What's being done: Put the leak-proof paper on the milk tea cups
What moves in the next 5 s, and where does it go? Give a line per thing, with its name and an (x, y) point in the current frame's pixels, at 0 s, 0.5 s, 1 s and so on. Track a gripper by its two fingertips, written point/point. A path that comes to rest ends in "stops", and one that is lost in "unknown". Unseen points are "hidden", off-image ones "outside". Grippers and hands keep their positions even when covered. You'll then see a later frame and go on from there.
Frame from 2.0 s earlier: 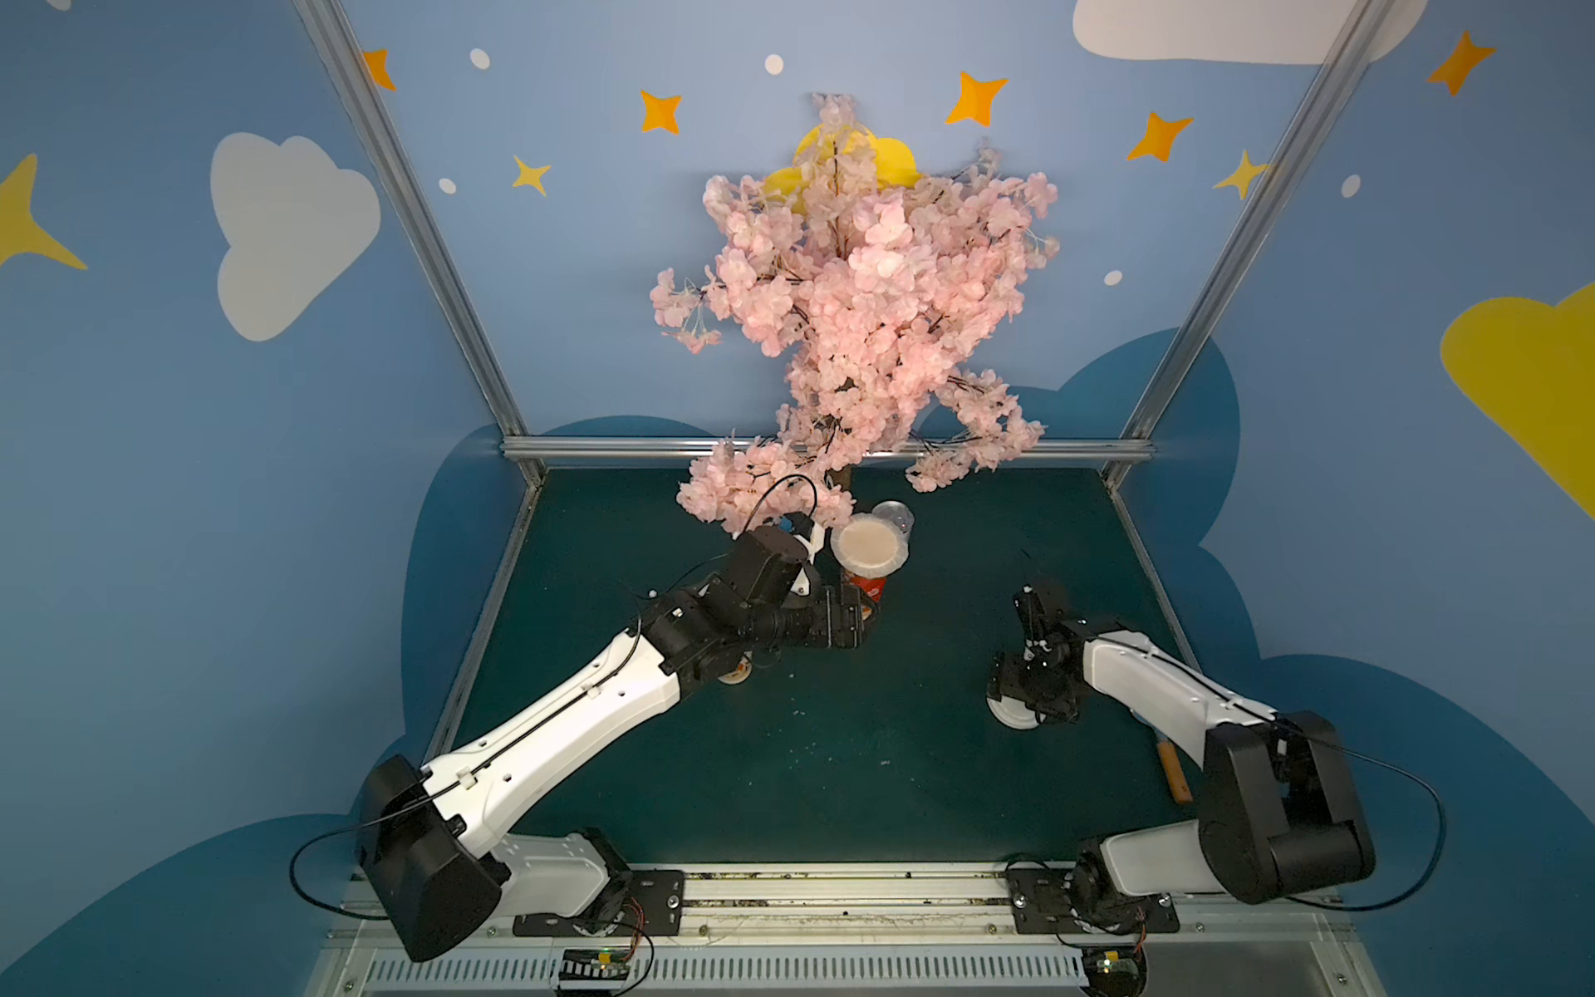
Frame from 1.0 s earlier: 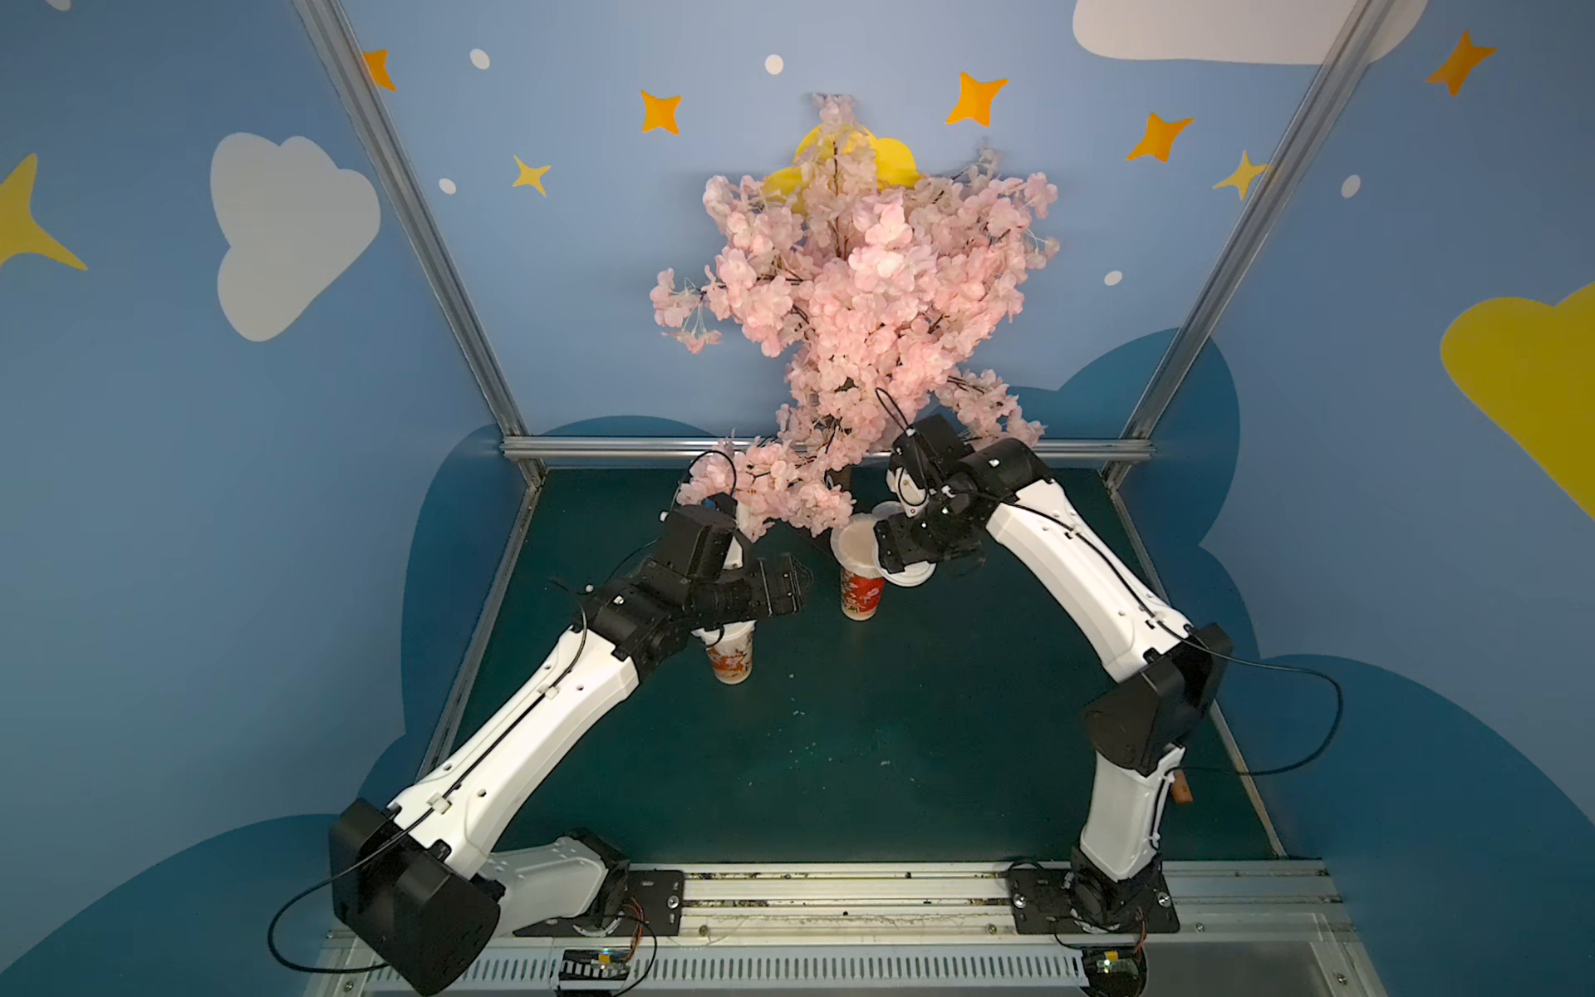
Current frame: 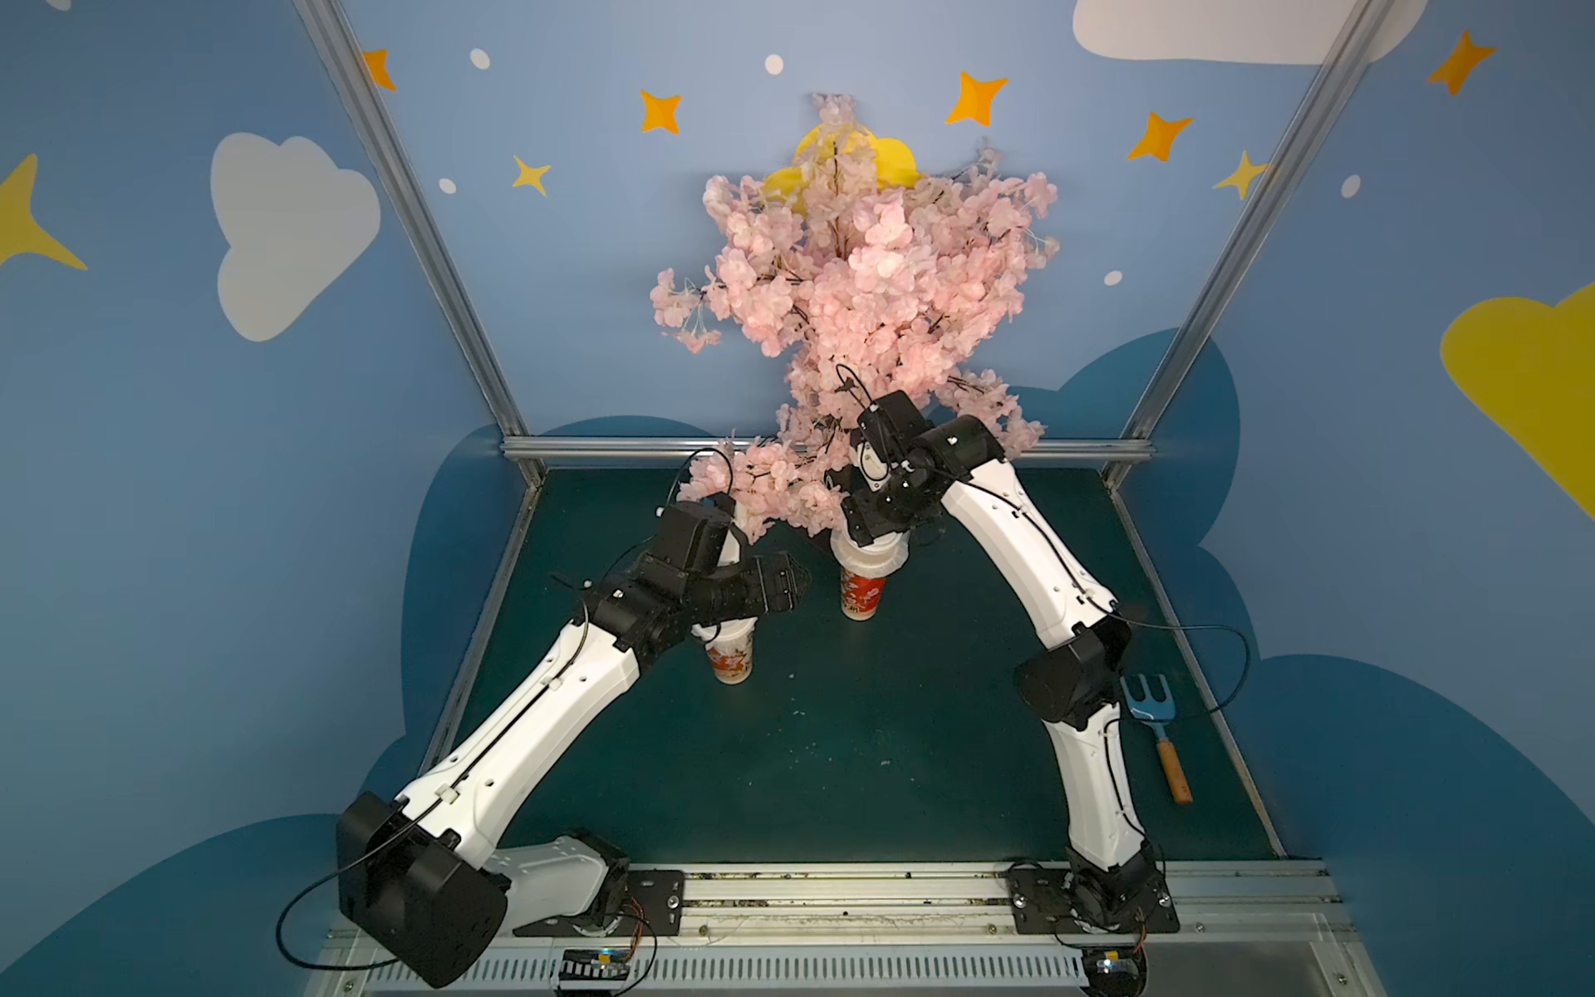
white round lid: (870, 531) (870, 531) (872, 531) (944, 586) (953, 646) (942, 663) stops
right gripper: (845, 506)/(860, 543) (842, 506)/(857, 543) (846, 508)/(861, 545) (917, 563)/(926, 603) (926, 620)/(931, 656) (913, 639)/(915, 674) stops

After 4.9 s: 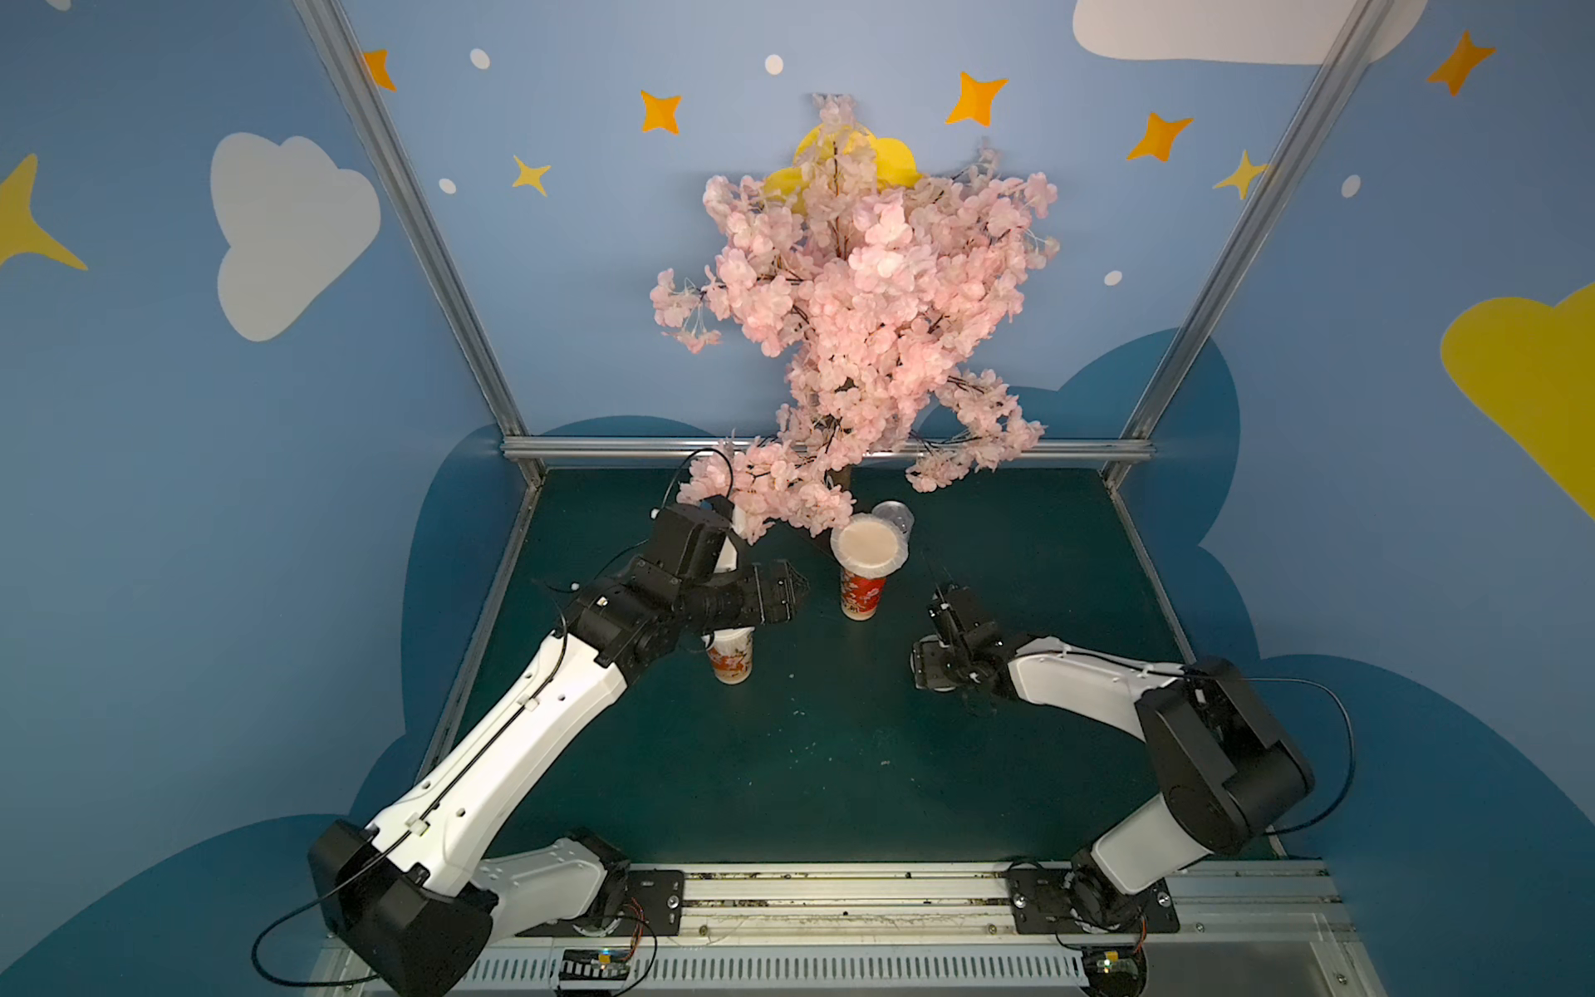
white round lid: (937, 663) (940, 631) (920, 561) (880, 528) (867, 531) (867, 536) stops
left gripper: (795, 568)/(795, 613) (795, 566)/(795, 611) (805, 563)/(805, 606) (815, 551)/(815, 593) stops
right gripper: (915, 643)/(917, 685) (920, 613)/(922, 656) (902, 541)/(907, 586) (857, 506)/(867, 548) (845, 508)/(857, 551) (845, 516)/(860, 556) stops

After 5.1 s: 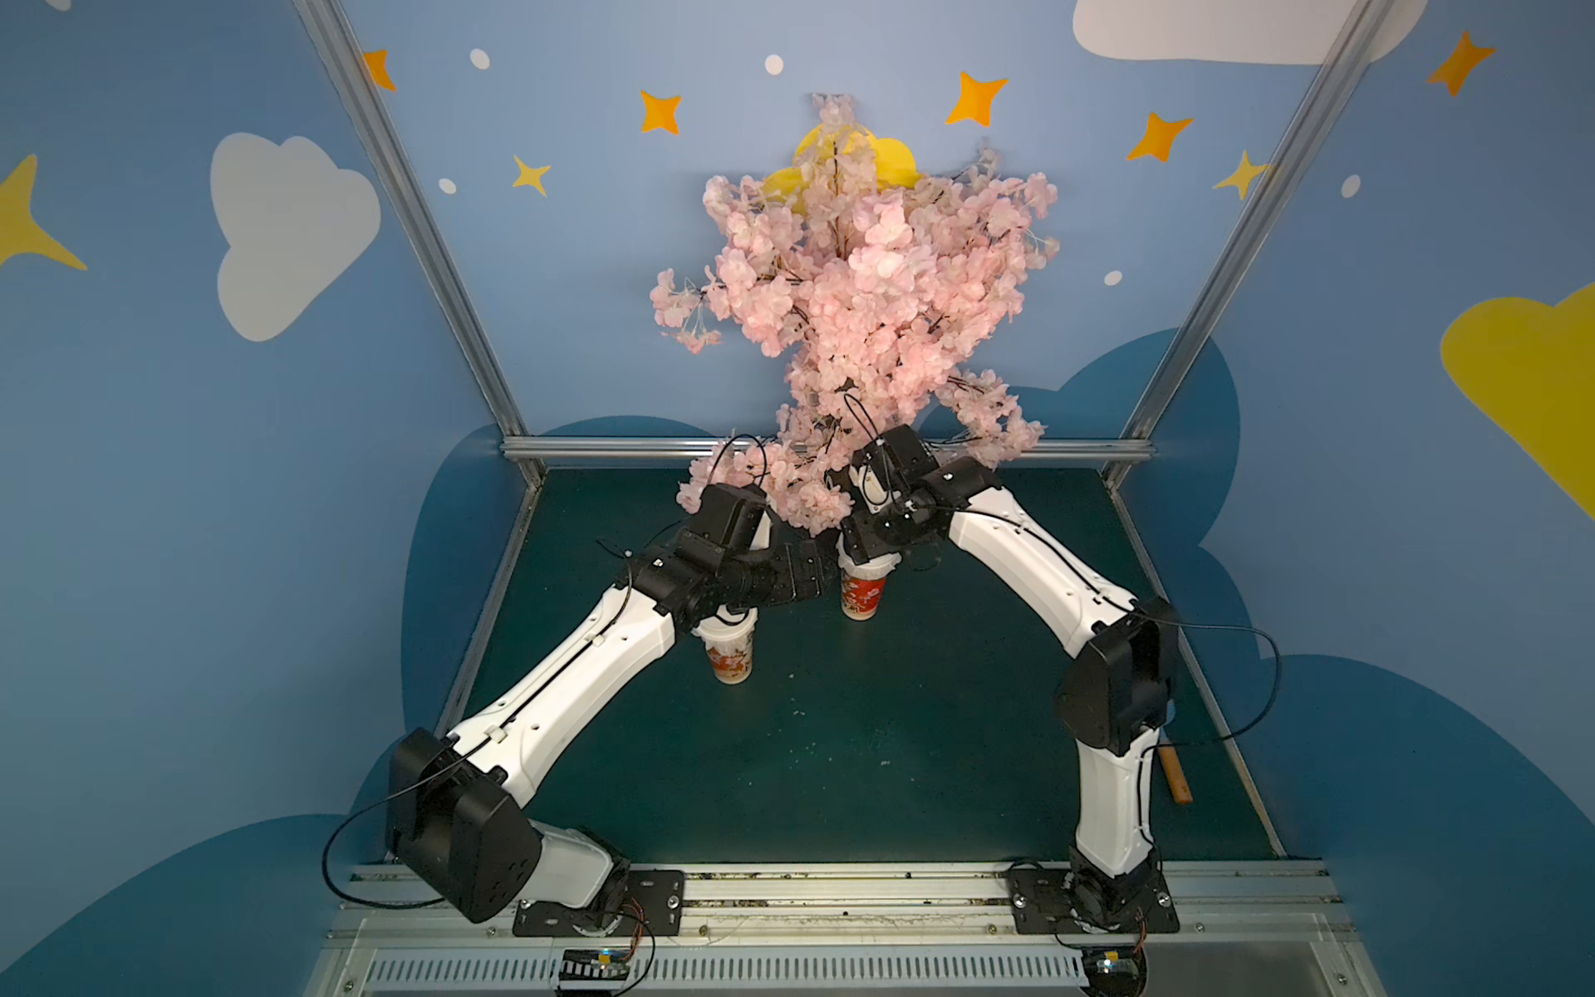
left gripper: (827, 546)/(827, 588) (834, 532)/(830, 567) (840, 525)/(832, 560) (838, 518)/(828, 554) (831, 504)/(821, 543) (836, 505)/(826, 545) (841, 506)/(831, 546) (845, 508)/(835, 548) (847, 511)/(837, 551) (852, 513)/(842, 553) (861, 516)/(844, 553)

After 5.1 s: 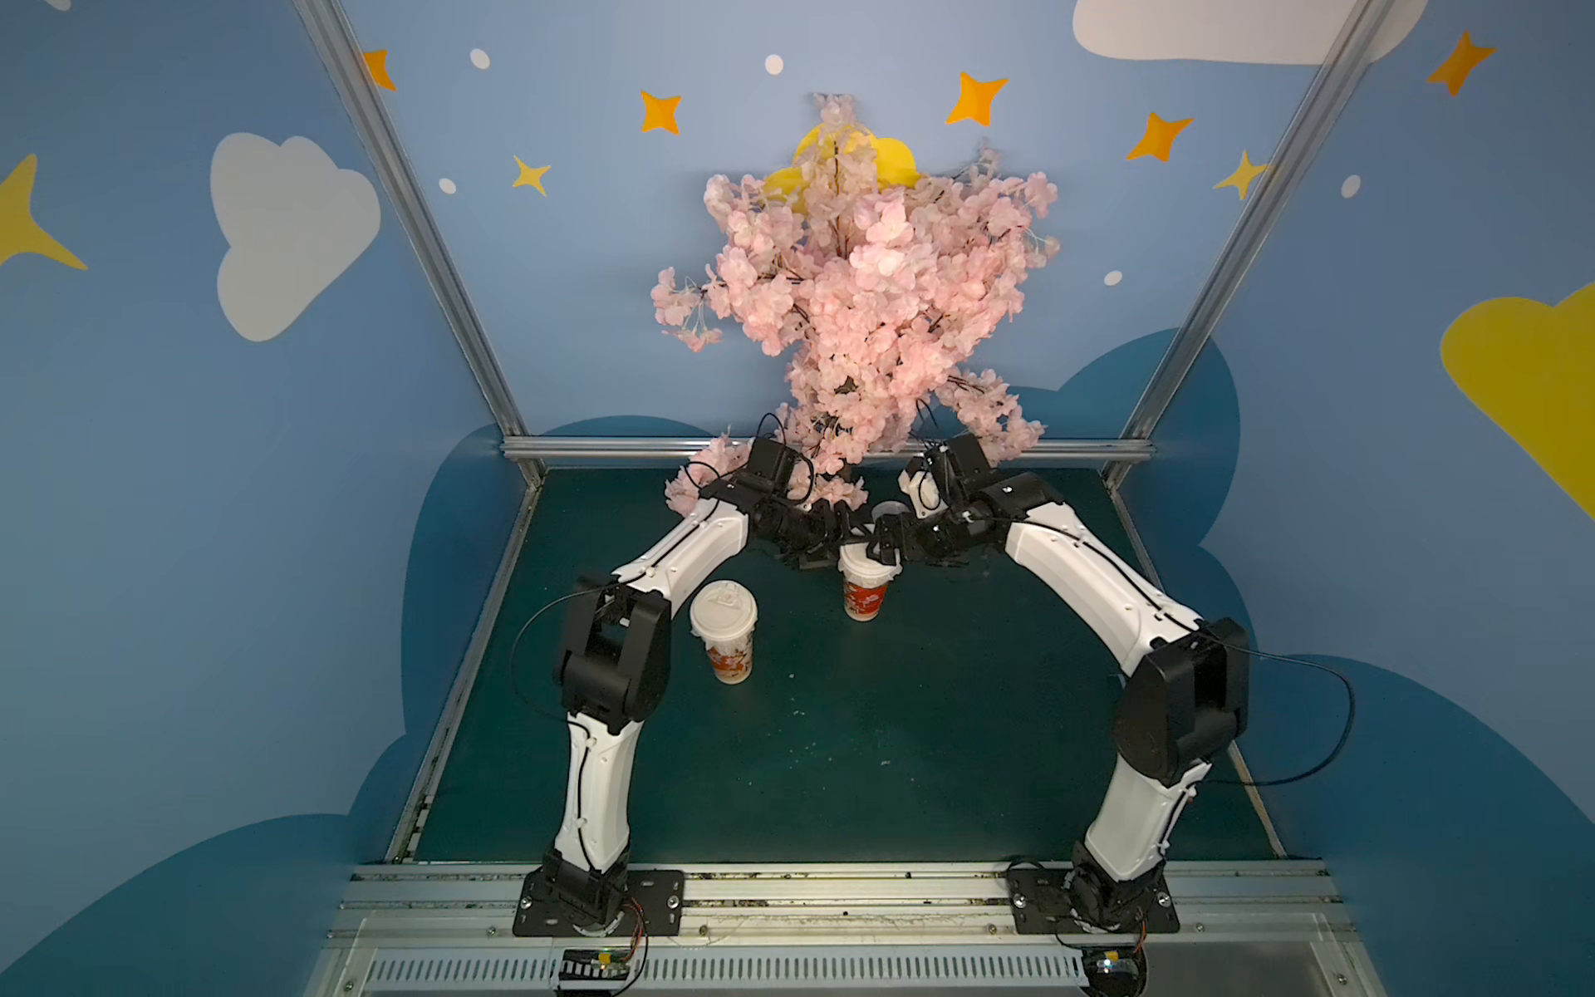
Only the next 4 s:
left gripper: (862, 516)/(845, 553) (866, 522)/(844, 555) (870, 527)/(843, 557) (872, 531)/(842, 558) (872, 531)/(842, 558) (845, 526)/(824, 558) (817, 520)/(805, 558) (776, 532)/(772, 575) (683, 615)/(683, 657)
right gripper: (875, 523)/(875, 561) (875, 536)/(884, 569) (875, 548)/(894, 578) (875, 556)/(900, 583) (875, 556)/(900, 583) (912, 551)/(926, 583) (950, 547)/(953, 583) (983, 555)/(978, 594) (1000, 613)/(999, 649)

